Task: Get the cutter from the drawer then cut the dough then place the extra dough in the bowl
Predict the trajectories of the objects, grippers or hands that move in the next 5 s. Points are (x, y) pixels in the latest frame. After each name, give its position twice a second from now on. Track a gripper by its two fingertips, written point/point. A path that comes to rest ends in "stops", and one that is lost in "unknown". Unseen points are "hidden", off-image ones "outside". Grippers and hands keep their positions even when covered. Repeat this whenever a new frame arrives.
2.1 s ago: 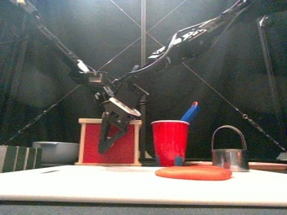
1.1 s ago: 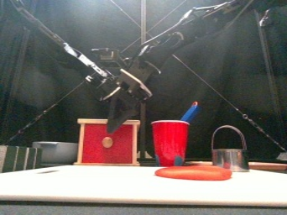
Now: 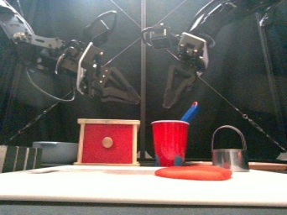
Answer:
round metal cutter with handle: (230, 154) (230, 154) (230, 154) (230, 154) (229, 154) (216, 145) (194, 130) (186, 132) (190, 138) (194, 146) (194, 146)
robot's left gripper: (141, 94)/(145, 90) (143, 94)/(144, 88) (124, 94)/(124, 88) (123, 101)/(123, 96) (123, 101)/(123, 97) (122, 105)/(122, 100) (120, 111)/(119, 107) (120, 112)/(120, 108) stops
robot's right gripper: (162, 100)/(162, 100) (183, 103)/(184, 107) (213, 100)/(212, 112) (222, 117)/(216, 125) (218, 130)/(215, 133) (203, 103)/(202, 107) (179, 96)/(178, 100) (176, 101)/(175, 105) (176, 103)/(174, 108) (180, 114)/(178, 118) (176, 108)/(171, 120)

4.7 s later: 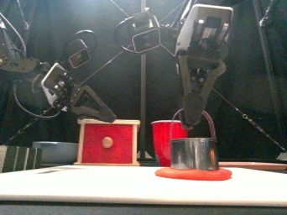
robot's left gripper: (119, 113)/(119, 110) (125, 107)/(126, 103) (146, 97)/(147, 92) (163, 81)/(161, 61) (162, 92)/(164, 73) (169, 85)/(169, 71) (169, 101)/(170, 94) (173, 107)/(177, 100) (178, 114)/(185, 107) (184, 109)/(191, 100) (183, 115)/(190, 109)
robot's right gripper: (179, 112)/(175, 122) (169, 78)/(165, 99) (207, 53)/(191, 80) (212, 93)/(198, 116) (231, 89)/(208, 111) (230, 54)/(205, 74) (220, 83)/(199, 96) (207, 109)/(194, 116) (210, 111)/(198, 124) (213, 107)/(200, 120) (209, 117)/(200, 126)

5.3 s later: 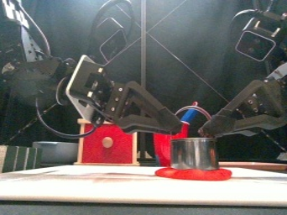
round metal cutter with handle: (194, 146) (194, 147) (194, 149) (194, 151) (194, 152) (194, 152) (194, 153) (194, 153) (193, 152) (191, 151) (190, 150)
robot's left gripper: (183, 119)/(189, 114) (183, 127)/(186, 125) (181, 144)/(183, 144) (181, 156)/(183, 159) (181, 162)/(182, 165) (180, 168)/(182, 171) (179, 173)/(180, 177) (179, 174)/(180, 178) (181, 166)/(182, 169) (183, 152)/(185, 154) (183, 137)/(185, 136)
robot's right gripper: (205, 122)/(198, 129) (204, 128)/(200, 131) (207, 141)/(202, 143) (210, 155)/(205, 156) (210, 155)/(205, 157) (210, 160)/(206, 161) (211, 164)/(207, 165) (211, 165)/(206, 165) (210, 162)/(205, 163) (204, 151)/(196, 154) (197, 140)/(187, 147)

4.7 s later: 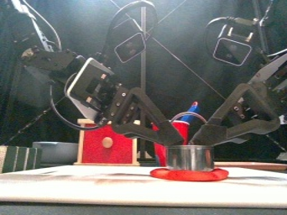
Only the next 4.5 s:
robot's left gripper: (185, 145)/(188, 145) (181, 129)/(181, 126) (169, 134)/(166, 132) (170, 152)/(168, 155) (172, 136)/(171, 136) (177, 157)/(176, 161) (178, 157)/(177, 161) (176, 158)/(176, 162) (176, 159)/(175, 163) (175, 161)/(175, 165)
robot's right gripper: (200, 147)/(191, 152) (196, 136)/(187, 144) (190, 108)/(180, 122) (183, 107)/(175, 125) (190, 103)/(180, 124) (183, 100)/(176, 121) (184, 111)/(177, 131) (185, 107)/(179, 127) (175, 119)/(175, 132) (179, 127)/(178, 132)

